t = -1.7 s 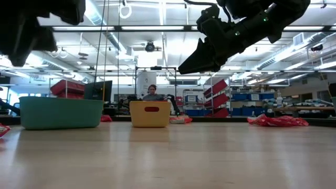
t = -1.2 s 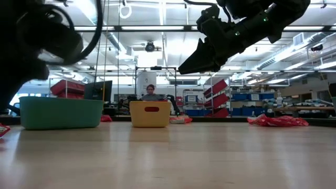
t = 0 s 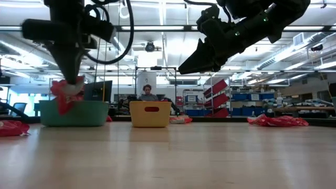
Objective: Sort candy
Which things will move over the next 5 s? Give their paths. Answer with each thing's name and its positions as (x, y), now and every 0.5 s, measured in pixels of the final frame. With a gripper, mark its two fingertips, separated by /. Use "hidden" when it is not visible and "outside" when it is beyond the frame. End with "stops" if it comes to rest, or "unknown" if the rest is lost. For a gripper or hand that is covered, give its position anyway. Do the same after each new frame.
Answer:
green basket: (74, 113) (80, 113) stops
red candy packet: (62, 98) (75, 86) (84, 79) (93, 78) (137, 66) (157, 50) (160, 47) (169, 87) (178, 127) stops
orange and white candy packet: (73, 88) (83, 72) (91, 60) (100, 55) (145, 45) (164, 29) (166, 25) (164, 25) (158, 25) (136, 36) (104, 68)
robot's left gripper: (74, 84)/(73, 84) (84, 69)/(84, 69) (89, 57)/(88, 56) (101, 58)/(100, 56) (143, 52)/(143, 52) (164, 28)/(164, 28) (165, 26)/(165, 25) (157, 32)/(158, 29) (141, 43)/(141, 43) (113, 25)/(113, 25) (95, 12)/(95, 12)
robot's right gripper: (180, 71)/(181, 73) (180, 71)/(181, 73) (180, 71)/(181, 73) (180, 71)/(181, 73) (170, 34)/(170, 40) (169, 26)/(172, 37) (170, 28)/(170, 28) (170, 28)/(170, 28) (165, 28)/(165, 28) (136, 36)/(136, 36) (106, 67)/(107, 67)

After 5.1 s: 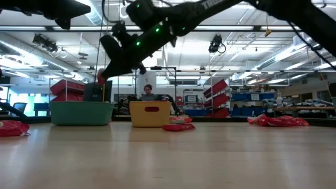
green basket: (81, 113) (81, 113) (81, 113) (81, 113) (81, 113) (81, 113) (81, 113) (81, 113) (81, 113) (81, 113) (89, 113)
orange and white candy packet: (179, 120) (179, 120) (179, 120) (179, 120) (179, 120) (179, 120) (178, 113) (176, 82) (170, 75) (165, 74) (166, 75)
robot's left gripper: (92, 10)/(92, 10) (88, 16)/(88, 16) (91, 22)/(91, 22) (96, 21)/(96, 21) (98, 24)/(98, 24) (100, 30)/(100, 30) (100, 31)/(100, 31) (100, 52)/(100, 52) (105, 80)/(105, 80) (106, 90)/(106, 90) (125, 102)/(125, 102)
robot's right gripper: (104, 75)/(105, 75) (99, 97)/(101, 98) (96, 76)/(105, 80) (163, 72)/(165, 75) (178, 106)/(179, 107) (180, 118)/(180, 119) (183, 120)/(183, 120) (180, 77)/(180, 77) (176, 75)/(176, 75) (168, 72)/(168, 72) (173, 76)/(173, 76)

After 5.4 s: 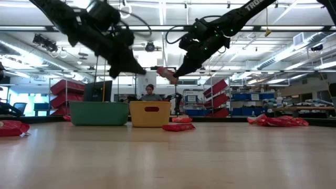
orange and white candy packet: (167, 75) (142, 55) (117, 58) hidden hidden hidden hidden hidden hidden hidden hidden
orange candy packet: (182, 120) (182, 120) (182, 120) (182, 120) (182, 120) (182, 120) (182, 120) (180, 115) (159, 87) (124, 79) (113, 94)
robot's left gripper: (146, 75)/(146, 75) (139, 49)/(139, 49) (130, 41)/(130, 41) (129, 39)/(129, 39) (130, 35)/(130, 35) (130, 36)/(130, 36) (130, 36)/(130, 36) (130, 42)/(130, 42) stops
robot's right gripper: (173, 75)/(173, 75) (147, 48)/(147, 48) (122, 60)/(122, 60) (110, 92)/(111, 93) (133, 74)/(136, 78) (172, 100)/(176, 102) (179, 117)/(187, 117) (185, 121)/(188, 121) (162, 86)/(162, 86) (125, 75)/(125, 75) (116, 99)/(116, 99)

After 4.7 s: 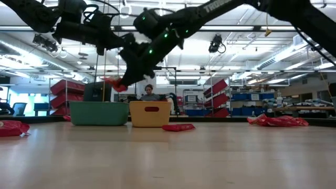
orange candy packet: (115, 84) (111, 101) (112, 101) (112, 101) (112, 101) (112, 101) (112, 101) (112, 101) (112, 101) (109, 102) hidden
orange candy packet: (258, 120) (258, 120) (258, 120) (258, 120) (258, 120) (258, 120) (237, 108) (184, 78) (138, 79) hidden hidden
robot's left gripper: (129, 43)/(129, 43) (129, 43)/(129, 43) (129, 43)/(129, 43) (126, 40)/(126, 40) (126, 43)/(126, 43) (126, 46)/(126, 46) (126, 47)/(126, 47) (123, 49)/(123, 49) (124, 46)/(124, 46) (125, 43)/(125, 43) (126, 34)/(126, 34)
robot's right gripper: (120, 85)/(120, 85) (113, 97)/(115, 97) (123, 77)/(126, 78) (195, 79)/(195, 79) (240, 104)/(242, 103) (253, 119)/(262, 117) (252, 120)/(254, 119) (185, 70)/(186, 71) (128, 74)/(129, 74) (117, 103)/(118, 103) (116, 104)/(120, 105)

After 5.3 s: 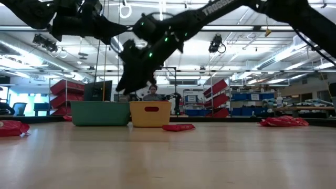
orange candy packet: (292, 121) (292, 121) (292, 121) (289, 119) (276, 113) (263, 107) (221, 78) (166, 60) (131, 74) (119, 97) (118, 102)
robot's left gripper: (128, 29)/(128, 29) (120, 33)/(120, 33) (118, 41)/(118, 41) (119, 41)/(119, 41) (120, 46)/(120, 46) (120, 46)/(120, 46) (123, 44)/(123, 44) (121, 39)/(121, 39) (119, 41)/(119, 41) (120, 43)/(120, 43) (120, 45)/(120, 45)
robot's right gripper: (117, 89)/(124, 92) (169, 89)/(170, 89) (240, 98)/(241, 98) (283, 112)/(290, 109) (284, 125)/(295, 122) (274, 118)/(275, 118) (210, 78)/(210, 78) (164, 55)/(164, 55) (125, 68)/(125, 68) (114, 91)/(115, 92) (119, 80)/(123, 85)

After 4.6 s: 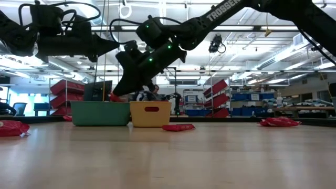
robot's left gripper: (120, 44)/(120, 44) (120, 45)/(120, 45) (120, 49)/(120, 49) (120, 49)/(120, 49) (120, 49)/(120, 49) (121, 52)/(121, 52) (121, 53)/(121, 53) (121, 54)/(121, 54) (121, 54)/(121, 54) (120, 54)/(120, 54) (120, 57)/(120, 57)
robot's right gripper: (114, 92)/(116, 93) (130, 72)/(134, 78) (232, 81)/(231, 81) outside (306, 102)/(306, 102) (216, 98)/(216, 98) (239, 91)/(240, 91) (272, 120)/(271, 116) (267, 121)/(267, 120) (248, 108)/(248, 108) (265, 116)/(265, 115)

